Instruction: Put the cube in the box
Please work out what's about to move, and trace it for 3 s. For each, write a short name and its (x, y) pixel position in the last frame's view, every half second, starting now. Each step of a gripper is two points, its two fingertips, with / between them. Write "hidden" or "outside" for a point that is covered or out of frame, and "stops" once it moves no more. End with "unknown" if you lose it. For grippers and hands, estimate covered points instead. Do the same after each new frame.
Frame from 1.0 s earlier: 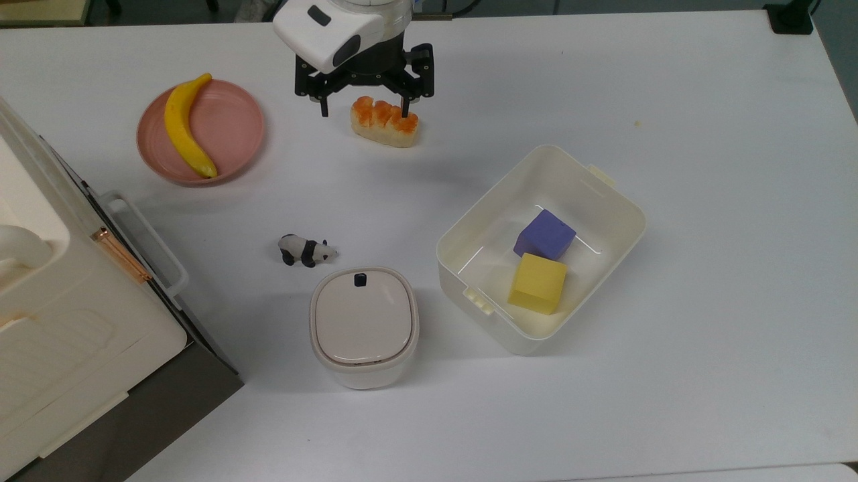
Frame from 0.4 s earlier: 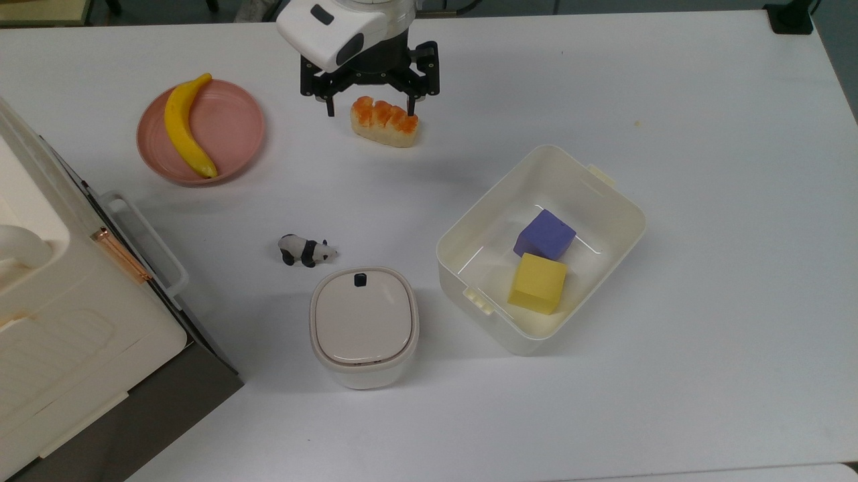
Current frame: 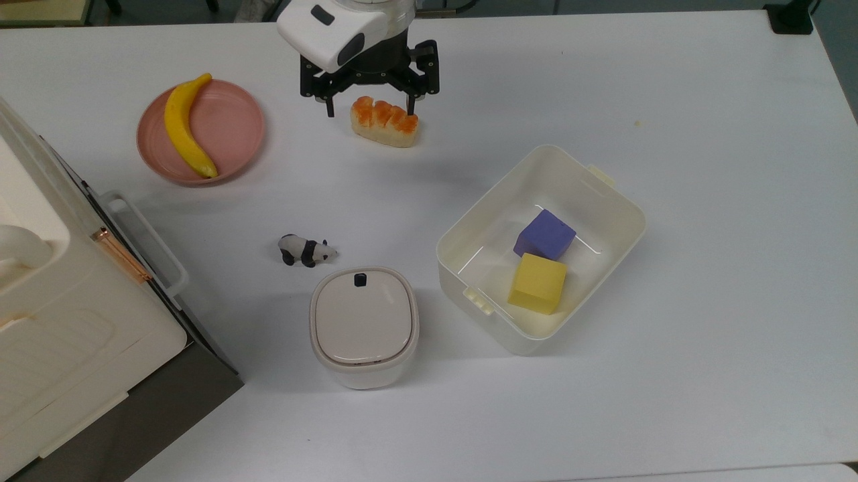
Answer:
gripper: (336, 110)/(406, 109) (339, 112)/(409, 108) (340, 114)/(409, 109) (341, 114)/(409, 108) (345, 122)/(410, 113) (358, 148)/(405, 137) (434, 176)/(477, 161)

